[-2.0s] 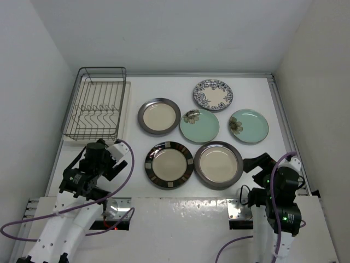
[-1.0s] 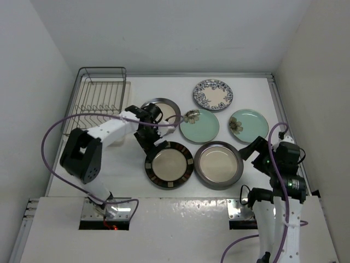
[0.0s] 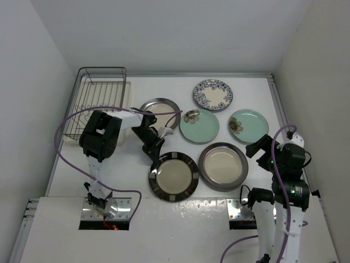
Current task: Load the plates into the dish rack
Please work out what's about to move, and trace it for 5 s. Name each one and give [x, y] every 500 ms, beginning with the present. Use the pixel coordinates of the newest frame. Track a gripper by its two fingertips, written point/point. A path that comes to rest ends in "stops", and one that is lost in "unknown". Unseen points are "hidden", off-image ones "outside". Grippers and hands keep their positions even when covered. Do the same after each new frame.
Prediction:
cream plate with dark striped rim: [174, 176] [169, 167] [147, 133] [124, 98] [84, 90] [58, 95] [60, 99] [60, 97] [63, 100] [66, 104] [71, 106]
robot's left gripper: [157, 163]/[157, 163] [156, 149]/[156, 149] [155, 115]/[155, 115] [120, 77]/[120, 77] [69, 73]/[69, 73] [43, 82]/[43, 82] [54, 90]/[54, 90] [46, 80]/[46, 80] [49, 84]/[49, 84] [53, 89]/[53, 89] [56, 97]/[58, 98]
robot's right gripper: [248, 145]/[264, 156] [249, 145]/[266, 156] [249, 139]/[265, 150] [246, 137]/[261, 147] [243, 131]/[258, 141] [235, 128]/[250, 136] [236, 126]/[253, 133] [239, 128]/[256, 136] stops

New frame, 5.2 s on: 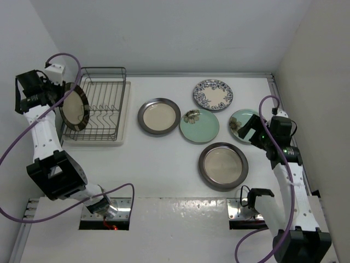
cream plate with grey metallic rim: [159, 116] [159, 116] [159, 116] [159, 116] [161, 117] [162, 113] [161, 106] [142, 79] [99, 77] [80, 97] [81, 102]
mint green plate with flower: [200, 126] [200, 126] [200, 126] [200, 126] [200, 126] [205, 127] [211, 128] stops
robot's left gripper: [52, 96]/[61, 98] [39, 68]/[65, 75] [144, 92]/[155, 103] [142, 100]/[156, 105] [144, 108]/[153, 111] [154, 111]/[154, 111] [152, 91]/[152, 92] [127, 63]/[127, 63] [77, 66]/[78, 66] [72, 80]/[72, 81] [73, 86]/[73, 87]
robot's right gripper: [239, 130]/[256, 139] [234, 131]/[250, 140] [233, 131]/[249, 140] [234, 132]/[250, 141] [235, 136]/[250, 146] [235, 135]/[252, 144] [236, 134]/[253, 143] [236, 133]/[253, 142] [232, 128]/[249, 136] [229, 132]/[246, 139] [231, 133]/[249, 141]

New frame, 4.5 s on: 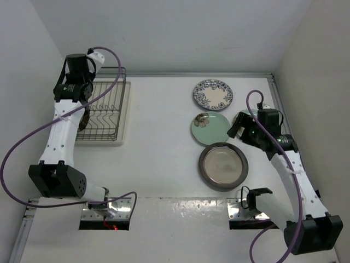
cream plate with grey metallic rim: [80, 96] [81, 101] [82, 108] stops
cream plate with grey metallic rim: [223, 166] [223, 166] [223, 166] [223, 166] [223, 166] [220, 165] [211, 163] [195, 164] [186, 155] [168, 120] [149, 91]
robot's left gripper: [72, 80]/[72, 81] [73, 86]/[73, 87] [75, 96]/[75, 96] [58, 90]/[74, 94] [82, 55]/[103, 64] [176, 132]/[181, 142] [175, 144]/[180, 151] [176, 156]/[179, 159] [172, 154]/[173, 155] [164, 110]/[165, 110] [123, 64]/[124, 64]
robot's right gripper: [229, 132]/[246, 139] [231, 133]/[249, 141] [231, 134]/[249, 142] [231, 136]/[249, 144] [237, 152]/[252, 166] [237, 165]/[248, 173] [228, 165]/[232, 168] [212, 166]/[214, 167] [203, 163]/[215, 166] [206, 153]/[223, 155] [208, 152]/[226, 154]

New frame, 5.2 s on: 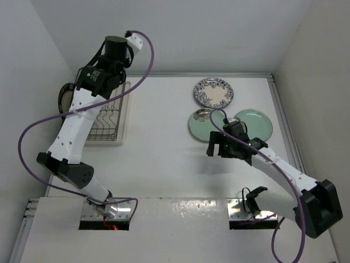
mint green plate with flower: [208, 125] [208, 125] [208, 125] [208, 125] [208, 125] [208, 125] [208, 125] [208, 125] [208, 125] [206, 124] [200, 124]
robot's left gripper: [103, 62]/[104, 62] [84, 70]/[85, 70] [83, 82]/[83, 82] [83, 90]/[84, 90] [76, 92]/[83, 94] [69, 74]/[87, 81] [123, 57]/[139, 70] [175, 109]/[183, 118] [185, 118]/[193, 121] [189, 120]/[194, 121] [185, 120]/[186, 120]
robot's right gripper: [208, 152]/[226, 153] [206, 152]/[224, 153] [207, 152]/[225, 154] [208, 153]/[226, 155] [208, 154]/[226, 156] [208, 154]/[226, 156] [224, 133]/[240, 141] [235, 110]/[248, 120] [231, 120]/[234, 123] [224, 130]/[224, 130] [217, 130]/[218, 131]

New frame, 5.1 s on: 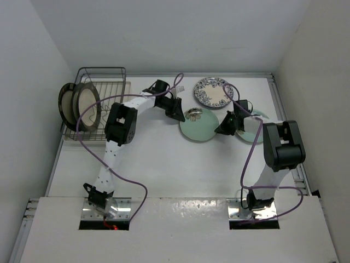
mint green plate with flower: [199, 124] [196, 124] [184, 111] [164, 94] hidden hidden [97, 105] [94, 108] stops
robot's left gripper: [184, 120]/[186, 120] [182, 117]/[182, 117] [176, 99]/[176, 100] [131, 66]/[131, 67] [98, 67]/[99, 68] [95, 79]/[95, 79] [90, 88]/[91, 89] [82, 96]/[88, 99] [78, 77]/[90, 84] [111, 71]/[123, 80] [123, 81]/[133, 89]
robot's right gripper: [216, 131]/[216, 131] [209, 132]/[212, 134] [209, 130]/[220, 136] [206, 120]/[217, 125] [202, 114]/[213, 120] [203, 116]/[214, 122] [202, 118]/[214, 124] [203, 120]/[214, 126] [216, 115]/[228, 125] [256, 131]/[264, 147] [258, 131]/[262, 145]

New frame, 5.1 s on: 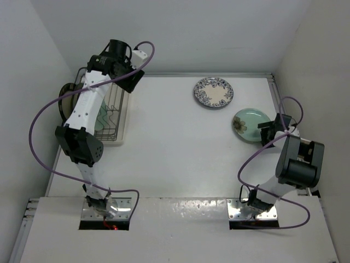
mint green plate with flower: [252, 125] [250, 118] [259, 115] [238, 105] [190, 111] [188, 106] [176, 98] [126, 60] [100, 86] [100, 83] [104, 76]
robot's left gripper: [123, 81]/[133, 89] [123, 82]/[133, 90] [132, 84]/[142, 92] [162, 94]/[169, 102] [174, 99]/[178, 104] [175, 106]/[175, 106] [163, 96]/[163, 96] [110, 64]/[111, 64] [88, 88]/[89, 88] [87, 96]/[88, 96] [93, 79]/[94, 79]
robot's right gripper: [259, 129]/[261, 141] [258, 134]/[258, 134] [270, 124]/[270, 124] [253, 106]/[253, 106] [208, 105]/[208, 105] [207, 100]/[207, 100] [204, 98]/[215, 103] [204, 97]/[216, 103] [192, 90]/[205, 95] [191, 94]/[205, 98] [191, 93]/[205, 97]

